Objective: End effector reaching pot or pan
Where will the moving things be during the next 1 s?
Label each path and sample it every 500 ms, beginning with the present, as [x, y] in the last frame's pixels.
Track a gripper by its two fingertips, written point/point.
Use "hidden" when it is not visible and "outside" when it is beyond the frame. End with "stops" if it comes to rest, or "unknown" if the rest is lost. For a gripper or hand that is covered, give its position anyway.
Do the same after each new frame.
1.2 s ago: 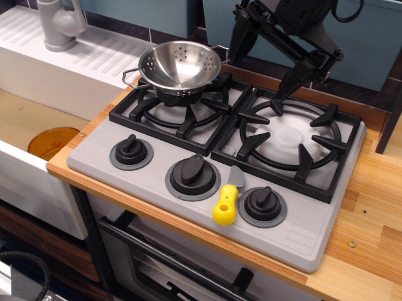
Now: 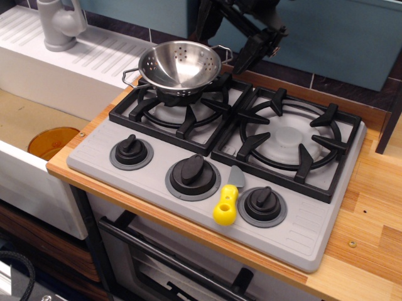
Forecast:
black robot gripper: [200, 40]/[236, 73] [189, 75]/[223, 108] [190, 86]/[223, 119]

